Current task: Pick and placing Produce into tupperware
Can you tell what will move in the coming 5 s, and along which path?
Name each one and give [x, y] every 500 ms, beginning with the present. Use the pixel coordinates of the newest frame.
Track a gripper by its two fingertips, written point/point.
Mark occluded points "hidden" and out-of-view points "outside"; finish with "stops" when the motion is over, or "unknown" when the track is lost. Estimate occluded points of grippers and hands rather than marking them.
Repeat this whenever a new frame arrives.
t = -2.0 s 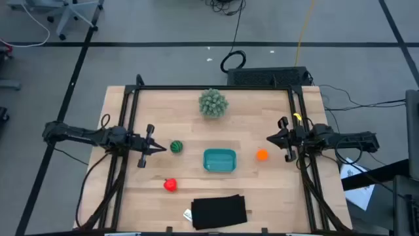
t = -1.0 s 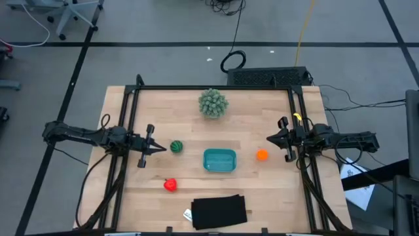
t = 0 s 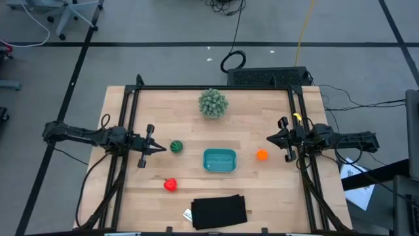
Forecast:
robot's left gripper: [166, 150]/[166, 150] [166, 150]/[166, 150] [166, 150]/[166, 150] [166, 150]/[166, 150] [167, 149]/[166, 150] [166, 148]/[166, 149] [165, 145]/[165, 146] [167, 142]/[167, 142] [164, 134]/[164, 135] [171, 126]/[171, 126] [176, 114]/[176, 115]

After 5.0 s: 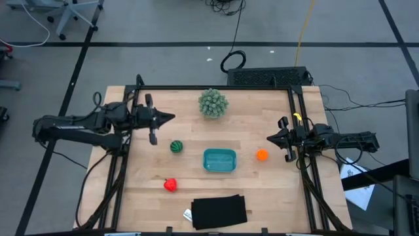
robot's left gripper: [176, 114]/[176, 115] [181, 116]/[181, 117] [182, 123]/[182, 123] [182, 129]/[182, 129] [180, 131]/[180, 131] [183, 132]/[179, 136] [186, 130]/[177, 143] [186, 133]/[176, 147] [180, 137]/[167, 146] [185, 139]/[171, 147] [185, 143]/[171, 151]

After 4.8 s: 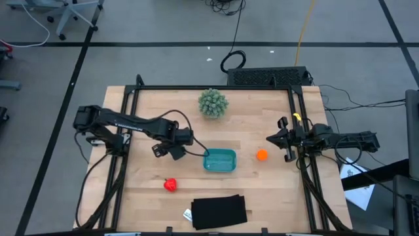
robot's left gripper: [185, 142]/[171, 150] [183, 143]/[169, 150] [184, 144]/[170, 150] [183, 145]/[170, 151] [183, 145]/[173, 151] [183, 145]/[173, 151] [188, 142]/[178, 149] [190, 141]/[181, 150] [197, 143]/[190, 155] [200, 144]/[196, 156] [204, 143]/[200, 156]

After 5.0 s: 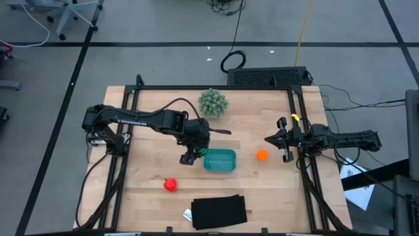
small green toy watermelon: [202, 150] [207, 149] [214, 145] [220, 139] [221, 138] [220, 145] [216, 152] [215, 154] [218, 155] [220, 156] hidden
robot's left gripper: [204, 143]/[200, 156] [209, 143]/[207, 156] [217, 140]/[214, 153] [222, 133]/[220, 146] [224, 134]/[222, 146] [220, 140]/[219, 152] [220, 148]/[214, 160] [221, 152]/[212, 161] [223, 149]/[213, 157] [229, 152]/[219, 160] [224, 157]/[213, 163]

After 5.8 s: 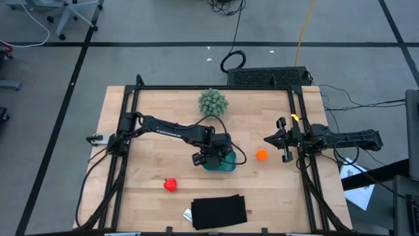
robot's left gripper: [224, 158]/[212, 162] [223, 157]/[212, 162] [223, 157]/[211, 162] [220, 156]/[209, 161] [220, 156]/[209, 162] [221, 155]/[209, 161] [219, 154]/[207, 161] [219, 151]/[207, 159] [216, 144]/[209, 154] [212, 147]/[212, 147] [214, 144]/[214, 144]

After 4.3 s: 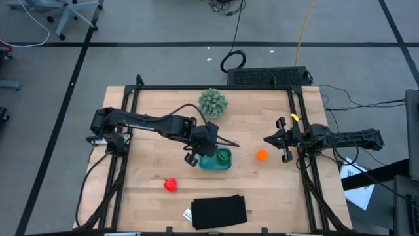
robot's left gripper: [213, 146]/[211, 149] [213, 146]/[213, 146] [209, 138]/[209, 138] [191, 118]/[191, 118] [187, 123]/[187, 123] [178, 127]/[178, 127] [170, 127]/[170, 127] [166, 131]/[166, 131] [167, 134]/[167, 134] stops

